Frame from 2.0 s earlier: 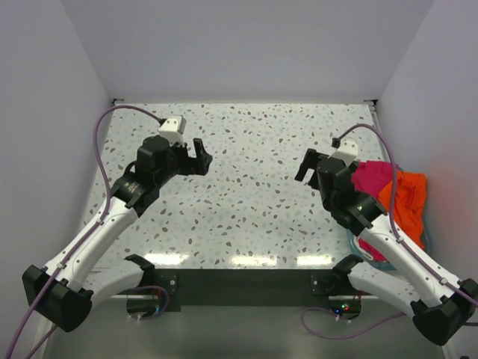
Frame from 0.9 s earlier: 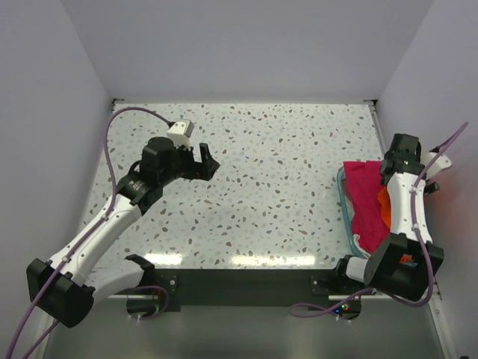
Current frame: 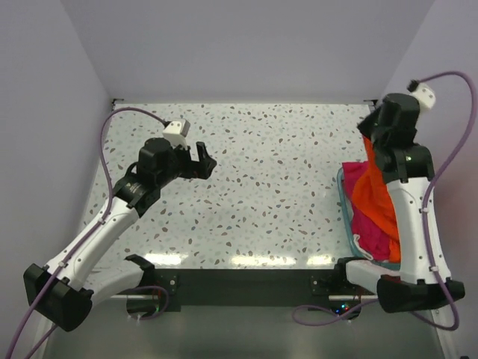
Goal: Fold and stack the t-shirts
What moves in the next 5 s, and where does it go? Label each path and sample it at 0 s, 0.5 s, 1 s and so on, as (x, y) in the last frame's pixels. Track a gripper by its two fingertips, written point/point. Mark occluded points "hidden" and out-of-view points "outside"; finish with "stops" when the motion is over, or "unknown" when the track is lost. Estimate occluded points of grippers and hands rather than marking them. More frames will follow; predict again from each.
orange t-shirt: (379, 198) (244, 154) (228, 143) (246, 150) (246, 150) (246, 150) (243, 152) (240, 156) (239, 153) (242, 143) (237, 148)
robot's left gripper: (191, 158)/(215, 162) (158, 144)/(184, 140) (163, 154)/(187, 148) (181, 166)/(194, 160) (207, 177)/(220, 173) (218, 174)/(219, 174) (204, 175)/(204, 175) (187, 172)/(187, 172) (161, 161)/(161, 161) (142, 144)/(142, 144) (145, 132)/(145, 132)
robot's right gripper: (368, 118)/(368, 118) (247, 68)/(248, 68) (312, 117)/(321, 122) (270, 133)/(285, 135) (256, 151)/(270, 150) (258, 157)/(271, 155) (247, 152)/(261, 149) (249, 157)/(250, 157) (271, 116)/(271, 116) (311, 77)/(311, 77) (294, 111)/(312, 112)

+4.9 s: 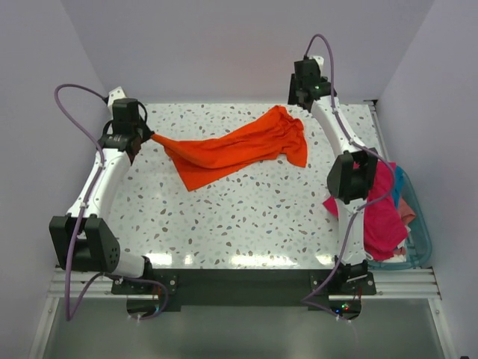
orange t-shirt: (238, 148) (235, 147) (235, 147) (235, 147) (235, 147) (235, 147) (235, 146) (235, 145) (248, 129) (235, 140) (248, 75)
robot's left gripper: (144, 132)/(144, 132) (141, 123)/(141, 123) (135, 131)/(148, 122) (171, 183)/(183, 176) (177, 191)/(189, 185) (184, 185)/(185, 185) (175, 171)/(175, 171) (146, 147)/(146, 147) (108, 91)/(108, 91) (150, 62)/(150, 62) (124, 34)/(124, 34)
robot's right gripper: (297, 101)/(314, 103) (292, 135)/(307, 136) (298, 151)/(312, 154) (294, 159)/(307, 163) (293, 160)/(306, 164) (295, 161)/(302, 163) (300, 158)/(300, 158) (318, 127)/(318, 127) (380, 62)/(380, 62) (308, 46)/(308, 46) (332, 22)/(332, 22)

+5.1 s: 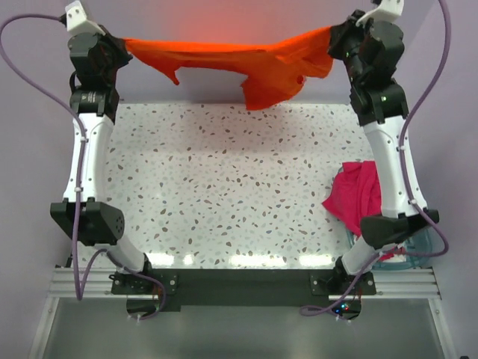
orange t-shirt: (250, 65) (233, 129) (235, 163) (235, 155) stops
robot's left gripper: (123, 41)/(123, 41) (151, 169)/(151, 169) (151, 194)/(151, 194) (152, 174)/(152, 174) (149, 172)/(149, 172) (149, 173)/(151, 171) (148, 174)/(155, 168) (157, 180)/(161, 177) (159, 177)/(162, 174) (158, 173)/(161, 169) (158, 165)/(161, 163)
robot's right gripper: (334, 29)/(334, 29) (313, 171)/(313, 171) (310, 193)/(310, 193) (297, 156)/(297, 156) (294, 148)/(294, 148) (288, 140)/(293, 141) (281, 159)/(292, 162) (271, 168)/(283, 170) (270, 171)/(280, 173) (272, 168)/(273, 168) (265, 150)/(265, 150)

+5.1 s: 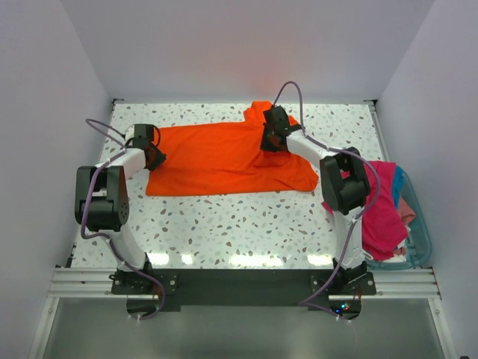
robot's left gripper: (158, 164)/(161, 161) (154, 163)/(163, 155) (154, 168)/(162, 161) (155, 169)/(163, 161) (155, 169)/(163, 162) (151, 175)/(163, 165) (149, 195)/(160, 184) (149, 201)/(159, 191) (145, 201)/(157, 190) (147, 197)/(155, 187) (149, 191)/(152, 188)
robot's right gripper: (264, 149)/(264, 149) (255, 142)/(267, 143) (277, 153)/(283, 154) (277, 166)/(278, 166) (266, 150)/(270, 150) (259, 144)/(271, 143) (252, 150)/(264, 149) (251, 149)/(253, 149) (250, 155)/(267, 153) (296, 175)/(315, 178) (298, 184)/(315, 189)

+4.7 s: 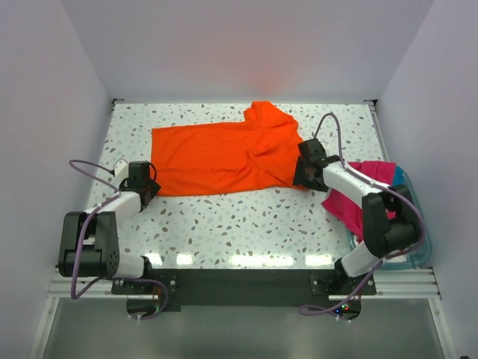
orange t-shirt: (234, 155) (234, 155) (234, 159) (234, 170) (234, 182) (234, 182) (234, 182) (234, 182) (234, 181) (232, 170) (230, 164)
robot's left gripper: (148, 194)/(154, 187) (150, 190)/(151, 189) (146, 189)/(147, 189) (136, 202)/(137, 200) (126, 172)/(137, 160) (143, 153)/(152, 147) (147, 153)/(153, 149) (150, 155)/(153, 152) (152, 153)/(152, 153) (153, 135)/(153, 135) (147, 128)/(147, 128)
robot's right gripper: (299, 185)/(317, 188) (299, 184)/(310, 188) (311, 181)/(312, 181) (315, 197)/(317, 197) (300, 155)/(317, 160) (283, 119)/(297, 121) (278, 126)/(291, 127) (272, 128)/(283, 129) (275, 129)/(275, 129) (279, 116)/(279, 116) (284, 111)/(284, 111)

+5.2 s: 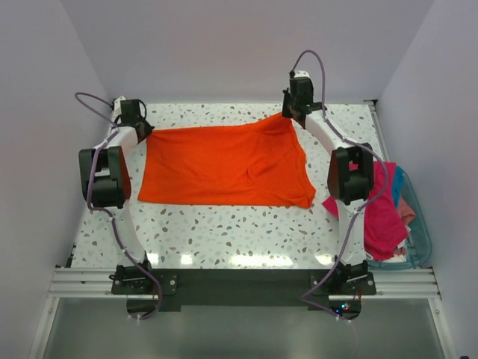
orange t-shirt: (229, 163) (228, 171) (228, 178) stops
robot's left gripper: (147, 132)/(147, 132) (145, 142)/(145, 142) (142, 158)/(142, 158) (137, 173)/(146, 163) (154, 168)/(163, 160) (157, 168)/(166, 160) (157, 168)/(166, 160) (157, 168)/(166, 160) (173, 167)/(184, 160) (229, 167)/(240, 166) (243, 174)/(255, 176)
robot's right gripper: (287, 111)/(287, 111) (294, 132)/(294, 132) (295, 155)/(295, 155) (289, 165)/(301, 167) (264, 148)/(276, 147) (260, 158)/(269, 156) (268, 165)/(268, 165) (259, 181)/(260, 181) (267, 169)/(280, 169) (270, 161)/(282, 160) (280, 173)/(281, 173)

